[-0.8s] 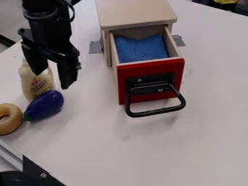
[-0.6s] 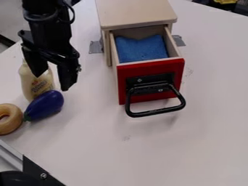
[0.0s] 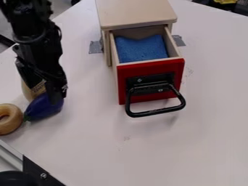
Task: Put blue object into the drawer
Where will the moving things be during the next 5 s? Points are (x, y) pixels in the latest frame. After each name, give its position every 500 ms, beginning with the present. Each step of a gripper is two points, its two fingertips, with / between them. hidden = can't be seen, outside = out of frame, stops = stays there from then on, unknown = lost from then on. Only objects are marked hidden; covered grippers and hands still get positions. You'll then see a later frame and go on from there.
blue toy eggplant: (45, 106) (45, 106) (45, 106) (45, 106) (46, 107) (47, 108) (50, 100) (57, 78) (87, 52) (116, 39) (136, 32)
cream plastic bottle: (37, 80) (37, 80) (37, 79) (36, 72) (35, 69) (35, 68) stops
black robot gripper: (32, 87)/(55, 103) (30, 86)/(47, 101) (28, 85)/(42, 101) (31, 97)/(43, 113) (35, 103)/(46, 117) (39, 105)/(50, 117) (43, 98)/(54, 109) (48, 77)/(60, 86) (77, 52)/(90, 60) (105, 40)/(121, 47) (124, 32)/(141, 39)

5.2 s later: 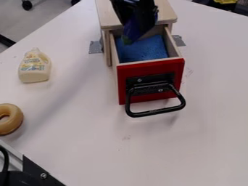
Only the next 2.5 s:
blue toy eggplant: (140, 26) (139, 24) (140, 33) (141, 50) (143, 55) (143, 56)
black robot gripper: (128, 25)/(146, 32) (129, 24)/(148, 28) (130, 27)/(150, 33) (131, 31)/(153, 41) (119, 25)/(141, 36) (105, 30)/(127, 42)

